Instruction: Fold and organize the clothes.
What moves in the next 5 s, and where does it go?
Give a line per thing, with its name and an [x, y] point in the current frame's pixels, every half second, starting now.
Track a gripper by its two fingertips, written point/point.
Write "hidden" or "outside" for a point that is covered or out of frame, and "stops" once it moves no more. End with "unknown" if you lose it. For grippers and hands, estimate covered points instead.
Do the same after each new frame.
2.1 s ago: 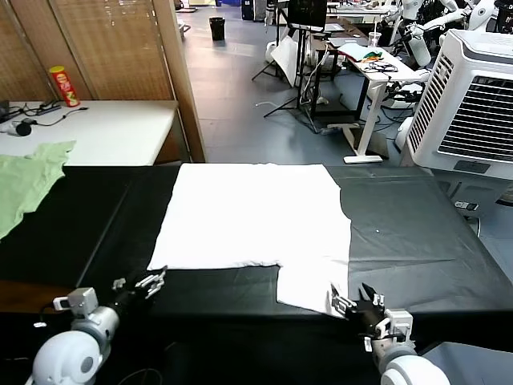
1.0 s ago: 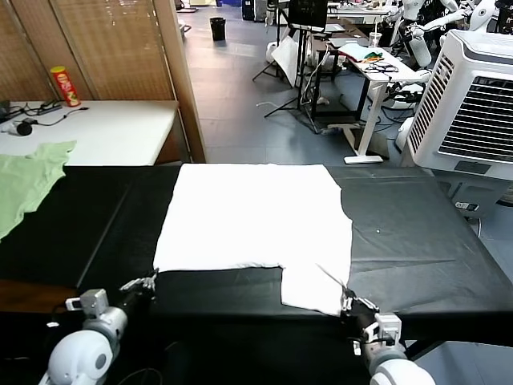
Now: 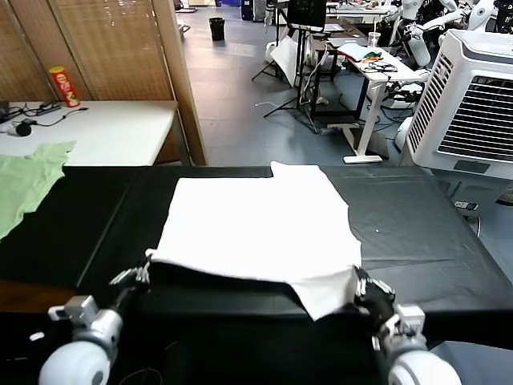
white T-shirt: [265, 233] [262, 217] [260, 213] [260, 213] [260, 214] [260, 218] [260, 231] [257, 247] stops
robot's left gripper: [152, 246]/[155, 246] [154, 231]/[156, 231] [160, 223]/[162, 223] [143, 228]/[171, 227] [150, 249]/[171, 248] [156, 256]/[158, 256] [145, 283]/[147, 284] [117, 307]/[145, 309] [123, 244]/[155, 245] [157, 202]/[183, 202] [158, 205]/[183, 205]
robot's right gripper: [352, 241]/[349, 241] [338, 221]/[336, 221] [338, 213]/[329, 214] [358, 239]/[329, 243] [351, 253]/[338, 254] [355, 262]/[352, 262] [360, 294]/[358, 294] [379, 293]/[348, 296] [381, 219]/[350, 221] [349, 188]/[324, 189] [332, 191]/[309, 192]

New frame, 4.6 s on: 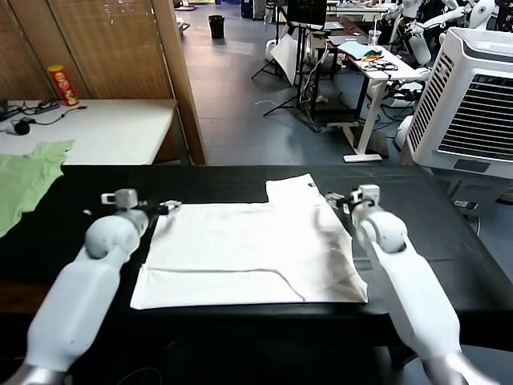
white T-shirt: [256, 250] [256, 250] [256, 250] [253, 246] [251, 253] [249, 262] [247, 270] [247, 270] [247, 270] [248, 266] [251, 260]
robot's left gripper: [159, 202]/[185, 202] [161, 206]/[183, 205] [171, 207]/[173, 207] [163, 199]/[165, 199] [151, 223]/[154, 223] [138, 261]/[141, 261] [134, 277]/[148, 278] [132, 250]/[162, 249] [133, 250]/[158, 246] [147, 250]/[150, 250] [159, 230]/[161, 230]
robot's right gripper: [343, 187]/[318, 188] [331, 193]/[309, 193] [319, 194]/[317, 194] [327, 185]/[325, 185] [338, 214]/[336, 215] [338, 249]/[336, 249] [347, 250]/[332, 253] [357, 223]/[329, 224] [337, 228]/[315, 228] [331, 229]/[325, 229] [338, 226]/[336, 226]

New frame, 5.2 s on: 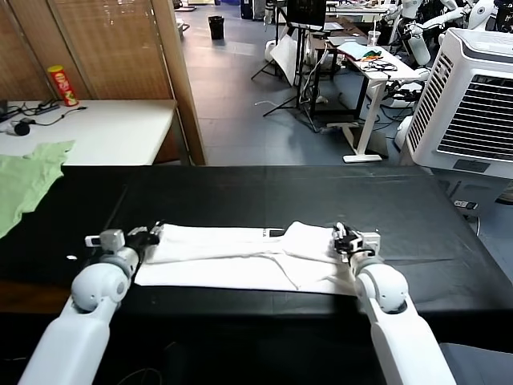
white T-shirt: [252, 258] [252, 258] [252, 258] [251, 258] [221, 256] [179, 254] [192, 254] [201, 255] stops
robot's left gripper: [158, 222]/[167, 222] [138, 229]/[166, 227] [144, 258]/[170, 254] [155, 258]/[166, 257] [135, 251]/[138, 251] [72, 231]/[75, 232] [177, 240]/[180, 241] [228, 246]/[231, 246] [243, 244]/[259, 247] [197, 226]/[228, 234] [138, 233]/[169, 234]
robot's right gripper: [347, 226]/[334, 226] [372, 230]/[343, 229] [375, 229]/[344, 229] [373, 231]/[342, 231] [376, 230]/[345, 230] [374, 235]/[343, 235] [387, 244]/[355, 242] [381, 248]/[350, 247] [364, 242]/[333, 244] [305, 228]/[277, 238] [275, 225]/[250, 237]

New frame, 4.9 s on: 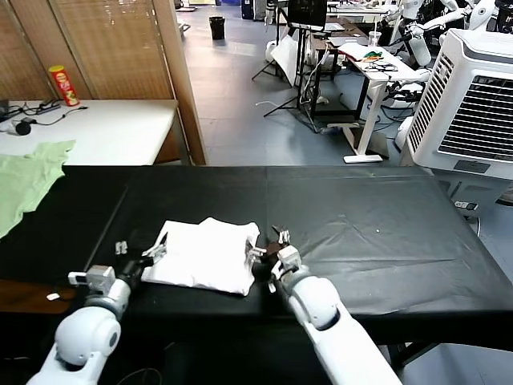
white T-shirt: [204, 256] [204, 256] [204, 256] [167, 251] [130, 240] [138, 236] [187, 252] [187, 252] [204, 246] [220, 241] [220, 241]
robot's left gripper: [142, 231]/[173, 234] [142, 241]/[168, 238] [157, 249]/[171, 241] [148, 244]/[150, 243] [83, 212]/[86, 212] [149, 219]/[152, 220] [214, 226]/[237, 233] [192, 228]/[224, 236] [175, 236]/[207, 242] [157, 243]/[190, 247] [143, 259]/[177, 260]
robot's right gripper: [272, 227]/[246, 240] [281, 218]/[255, 226] [298, 221]/[269, 227] [305, 226]/[275, 232] [307, 231]/[277, 236] [307, 242]/[277, 248] [287, 257]/[259, 264] [255, 250]/[230, 250] [244, 239]/[240, 239] [276, 218]/[268, 219] [335, 236]/[304, 241]

